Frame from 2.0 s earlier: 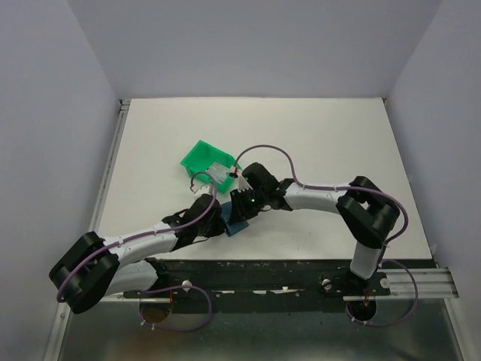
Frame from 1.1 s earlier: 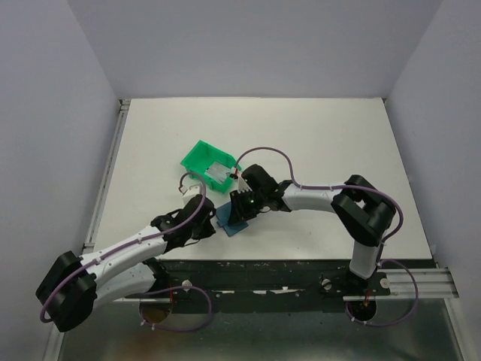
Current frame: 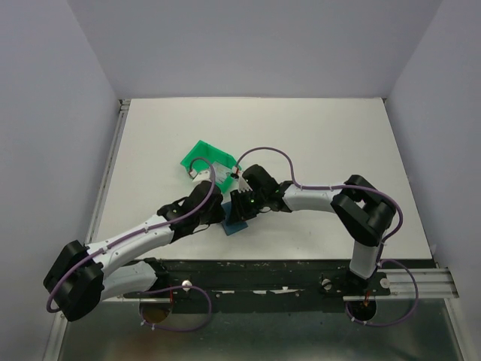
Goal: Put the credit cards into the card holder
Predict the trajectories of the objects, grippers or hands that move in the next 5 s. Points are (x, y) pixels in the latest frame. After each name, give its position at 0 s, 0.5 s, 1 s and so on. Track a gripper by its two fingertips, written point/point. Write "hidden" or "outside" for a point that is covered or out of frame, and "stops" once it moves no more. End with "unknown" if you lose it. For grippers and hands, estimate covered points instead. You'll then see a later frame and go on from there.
blue card holder wallet: (233, 218) (234, 218) (236, 217) (237, 216) (237, 216) (240, 214) (283, 194) (283, 216) (275, 222) stops
robot's left gripper: (226, 212)/(226, 212) (228, 206)/(228, 206) (227, 219)/(227, 219) (228, 219)/(228, 219) (229, 219)/(229, 219) (228, 221)/(228, 221) (222, 214)/(222, 214) (219, 219)/(219, 219) (222, 219)/(222, 219) (266, 200)/(266, 200) (272, 221)/(272, 221)
robot's right gripper: (229, 224)/(232, 223) (229, 224)/(232, 223) (227, 224)/(234, 222) (245, 219)/(258, 217) (238, 218)/(246, 218) (248, 216)/(248, 216) (288, 199)/(288, 199) (276, 220)/(289, 214) (272, 208)/(284, 205) (298, 203)/(305, 204) (299, 201)/(305, 201)

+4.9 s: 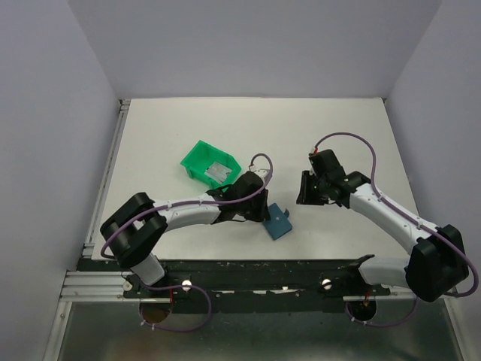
robot's right gripper: (298, 201)/(304, 201) (298, 201)/(303, 202) (296, 203)/(300, 203) (291, 205)/(295, 206) (288, 207)/(292, 207) (282, 211)/(285, 212) (279, 214)/(281, 214) (279, 215)/(282, 215) (278, 218)/(280, 218) (280, 210)/(282, 210) (280, 214)/(282, 214)

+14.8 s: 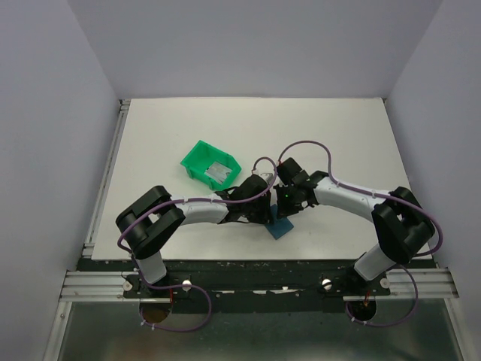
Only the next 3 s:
robot's left gripper: (274, 222)/(274, 222) (274, 222)/(274, 222) (274, 222)/(274, 222) (274, 222)/(274, 222) (272, 220)/(272, 220) (262, 195)/(262, 195) (219, 201)/(242, 202)
robot's right gripper: (279, 216)/(279, 216) (279, 217)/(279, 217) (279, 217)/(279, 217) (279, 217)/(279, 217) (274, 199)/(279, 199) (290, 205)/(303, 205) (287, 211)/(309, 211)

